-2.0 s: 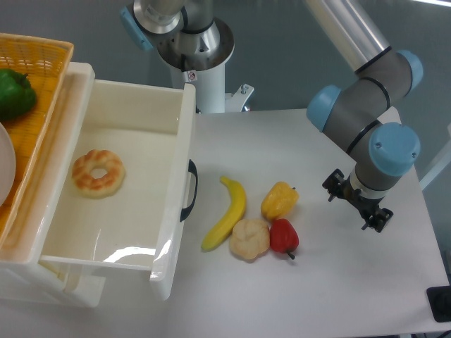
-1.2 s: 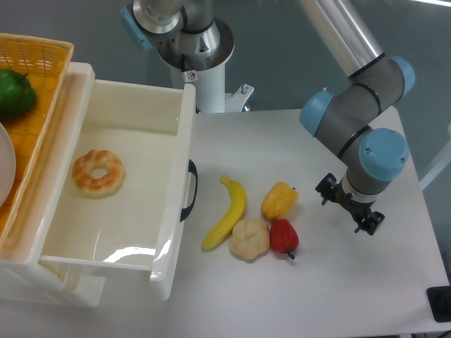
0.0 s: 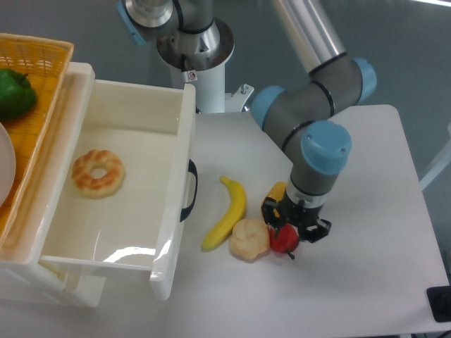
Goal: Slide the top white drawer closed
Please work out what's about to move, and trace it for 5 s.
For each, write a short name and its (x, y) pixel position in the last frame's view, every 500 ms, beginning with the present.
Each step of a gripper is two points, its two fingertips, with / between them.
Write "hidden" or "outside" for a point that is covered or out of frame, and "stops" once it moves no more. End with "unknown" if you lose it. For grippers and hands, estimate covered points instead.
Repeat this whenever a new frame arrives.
white drawer with black handle: (117, 183) (117, 183) (117, 183) (117, 183) (117, 183) (116, 183) (111, 183) (99, 182) (88, 182) (80, 182) (71, 181)
glazed donut: (98, 173) (98, 173) (98, 173) (98, 173) (98, 173) (98, 173) (94, 173) (85, 172) (72, 170) (64, 170) (55, 168)
gripper: (298, 242)/(278, 234) (251, 224)/(246, 222) (222, 206)/(218, 204) (217, 197)/(213, 195) (209, 195)/(205, 193) (201, 193)/(197, 191) (195, 190)/(191, 188) (183, 189)/(179, 187) (170, 188)/(166, 186) (163, 188)/(159, 185) (147, 183)/(143, 181)

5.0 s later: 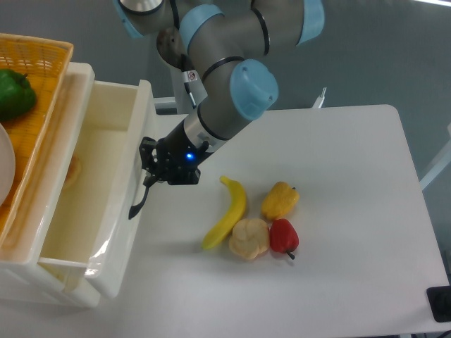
white drawer with black handle: (71, 181) (66, 180) (66, 180) (65, 180) (63, 179) (55, 178) (45, 177) (35, 176) (26, 175) stops
gripper: (147, 183)/(143, 181) (142, 183)/(138, 181) (164, 195)/(160, 193) (153, 196)/(149, 193) (143, 193)/(138, 191) (136, 191)/(132, 188) (126, 190)/(122, 188) (113, 185)/(109, 183) (105, 183)/(101, 180) (112, 186)/(106, 182) (187, 219)/(167, 210)

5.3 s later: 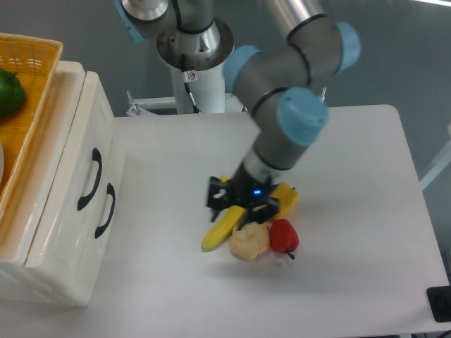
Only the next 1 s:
gripper: (239, 227)/(214, 220) (301, 219)/(261, 206) (343, 226)/(304, 208)

